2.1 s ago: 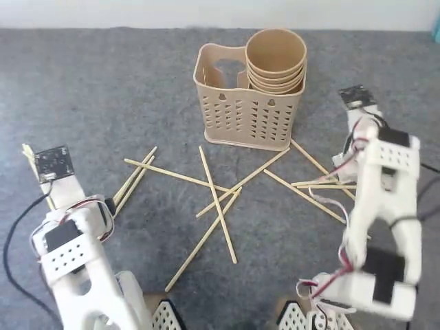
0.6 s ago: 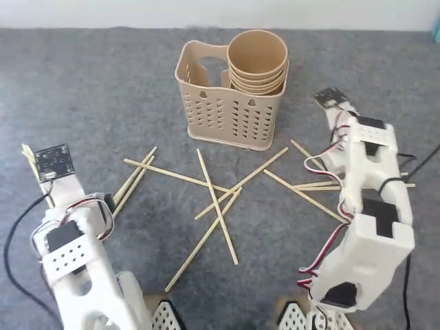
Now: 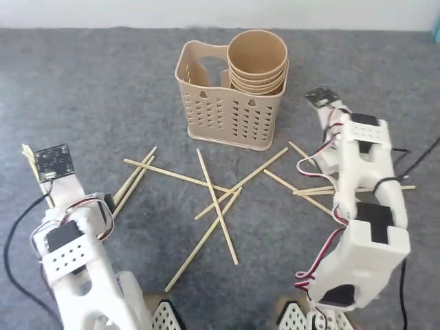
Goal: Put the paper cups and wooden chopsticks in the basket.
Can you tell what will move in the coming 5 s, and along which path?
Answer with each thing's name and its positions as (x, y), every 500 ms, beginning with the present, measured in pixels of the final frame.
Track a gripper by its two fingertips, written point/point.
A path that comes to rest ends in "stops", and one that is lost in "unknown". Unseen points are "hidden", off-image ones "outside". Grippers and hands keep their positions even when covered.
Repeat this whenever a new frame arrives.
wooden chopstick: (329, 176) (329, 176) (354, 175) (349, 144) (322, 93) (271, 37) (220, 26) (209, 51) (204, 68) (198, 85) (198, 85)
wooden chopstick: (351, 185) (351, 185) (378, 181) hidden hidden (367, 226) (367, 226) (367, 226) (367, 226) (367, 226) (369, 222)
wooden chopstick: (357, 190) (357, 190) (384, 189) (399, 204) (404, 230) (408, 245) (408, 245) (408, 245) hidden hidden hidden
right gripper: (331, 181)/(344, 173) (329, 179)/(334, 175) (350, 172)/(356, 168) (346, 130)/(352, 127) (324, 64)/(331, 63) (276, 9)/(284, 8) (216, 0)/(227, 0) (240, 29)/(257, 30) (323, 100)/(342, 105) (406, 172)/(426, 180) (390, 184)/(411, 192)

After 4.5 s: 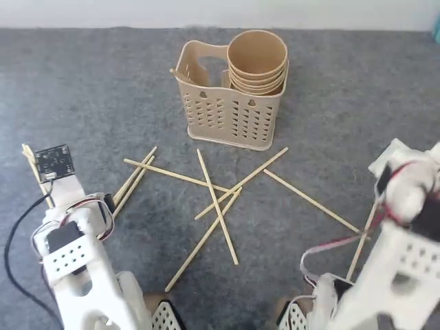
wooden chopstick: (367, 226) (369, 222) (371, 217) (385, 217) (375, 208) (385, 212) (391, 212) (394, 204) (396, 195) (372, 152) (315, 89)
wooden chopstick: (317, 204) (317, 204) (317, 204) (317, 204) (305, 196) stops
left gripper: (86, 205)/(109, 197) (86, 205)/(109, 197) (86, 205)/(109, 197) (86, 205)/(109, 197) (78, 207)/(100, 199) (52, 197)/(74, 185) (44, 183)/(64, 172) (41, 174)/(54, 166) (37, 165)/(45, 160) (23, 146)/(28, 142) (9, 140)/(14, 136)
right gripper: (406, 172)/(426, 180) (390, 184)/(411, 192) (375, 196)/(395, 204) (386, 198)/(395, 201) (385, 190)/(391, 195) (407, 180)/(413, 184) (416, 175)/(422, 179) (416, 168)/(423, 172) (417, 162)/(424, 166) (392, 119)/(399, 123) (333, 61)/(341, 64)

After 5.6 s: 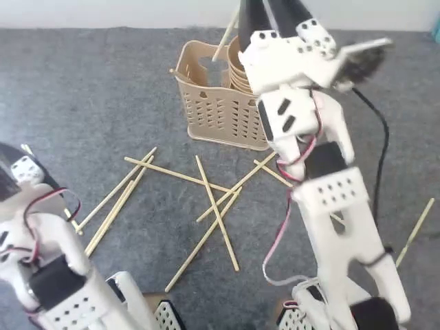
wooden chopstick: (234, 17) (221, 52) (203, 78) (194, 83) (194, 83) (194, 83) hidden hidden hidden hidden (192, 83)
wooden chopstick: (24, 168) (22, 166) (21, 153) (43, 94) (117, 31) (188, 12) (215, 24) (215, 37) (212, 46) (211, 53) (210, 60)
left gripper: (0, 146)/(3, 143) (0, 145)/(3, 141) (0, 131)/(3, 128) (15, 61)/(22, 57) outside outside (214, 10)/(223, 10) (210, 18)/(222, 19) (187, 45)/(209, 45) (155, 81)/(187, 78) (122, 118)/(166, 112)
right gripper: (248, 0)/(257, 0) (234, 2)/(247, 0) (277, 53)/(290, 51) (347, 155)/(354, 156) (368, 204)/(373, 206) (376, 215)/(382, 216) (378, 214)/(384, 216) (378, 214)/(384, 215) (385, 218)/(393, 221) (397, 225)/(408, 230) (408, 232)/(422, 239)

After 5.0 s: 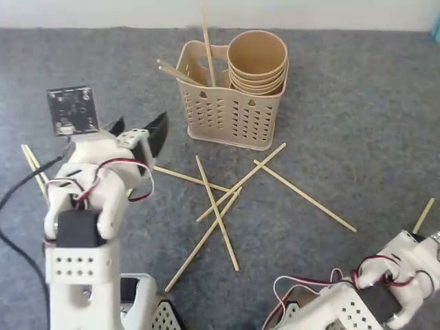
wooden chopstick: (408, 245) (408, 245) (408, 245) (408, 245) (408, 245) hidden (421, 236) (420, 229) (418, 220) stops
left gripper: (122, 118)/(166, 112) (110, 166)/(144, 155) (90, 181)/(122, 169) (81, 181)/(112, 167) (80, 182)/(111, 167) (75, 182)/(105, 167) (61, 182)/(89, 166) (42, 181)/(67, 165) (27, 182)/(49, 166) (30, 189)/(50, 173) (37, 185)/(51, 174)
right gripper: (408, 232)/(422, 239) (408, 236)/(423, 245) (403, 239)/(418, 249) (403, 238)/(414, 245) (410, 239)/(416, 243) (416, 239)/(422, 243) (419, 233)/(425, 237) (419, 224)/(425, 228) (417, 215)/(423, 219) stops

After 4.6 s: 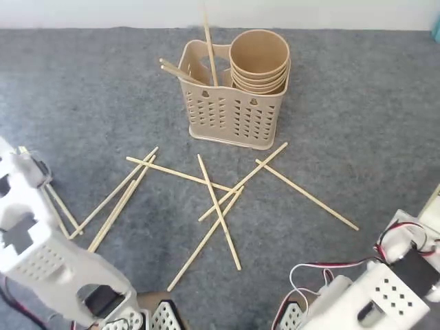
wooden chopstick: (418, 220) (418, 220) (418, 220) (418, 220) (420, 214) (427, 183) (434, 153) (384, 82) (302, 22) (232, 10) (222, 61)
wooden chopstick: (52, 190) (56, 191) (59, 192) (63, 190) (66, 188) hidden hidden (56, 183) (54, 177) (54, 172) (54, 171)
left gripper: (31, 190)/(50, 175) (38, 184)/(52, 174) (45, 177)/(53, 173) (49, 177)/(56, 172) (50, 173)/(57, 169) (42, 157)/(48, 153) (33, 142)/(39, 138) (41, 167)/(48, 163) (44, 172)/(50, 167) (45, 169)/(51, 164) (45, 168)/(51, 164)
right gripper: (417, 215)/(423, 219) (417, 215)/(423, 219) (417, 215)/(423, 219) (417, 215)/(423, 219) (419, 208)/(424, 212) (426, 174)/(432, 177) (434, 139)/(439, 142) (378, 77)/(390, 81) (294, 17)/(307, 18) (226, 3)/(237, 2) (210, 16)/(226, 11)

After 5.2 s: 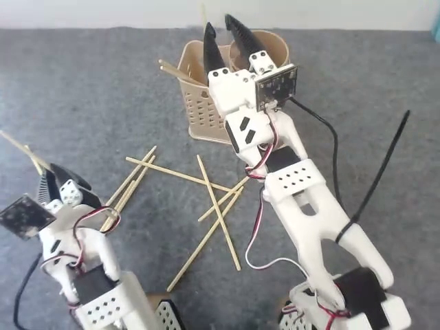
wooden chopstick: (54, 171) (56, 172) (67, 164) (87, 117) (113, 90) (162, 143) (210, 197) (197, 213) (189, 221) stops
left gripper: (45, 168)/(51, 164) (47, 169)/(53, 164) (57, 156)/(63, 151) (71, 89)/(81, 84) (82, 34)/(95, 30) outside outside (69, 17)/(89, 12) (0, 141)/(14, 129) (24, 184)/(45, 171) (29, 183)/(47, 169)
right gripper: (209, 23)/(228, 15) (240, 44)/(245, 43) (319, 112)/(324, 111) (337, 158)/(343, 158) (352, 195)/(358, 196) (354, 198)/(360, 199) stops

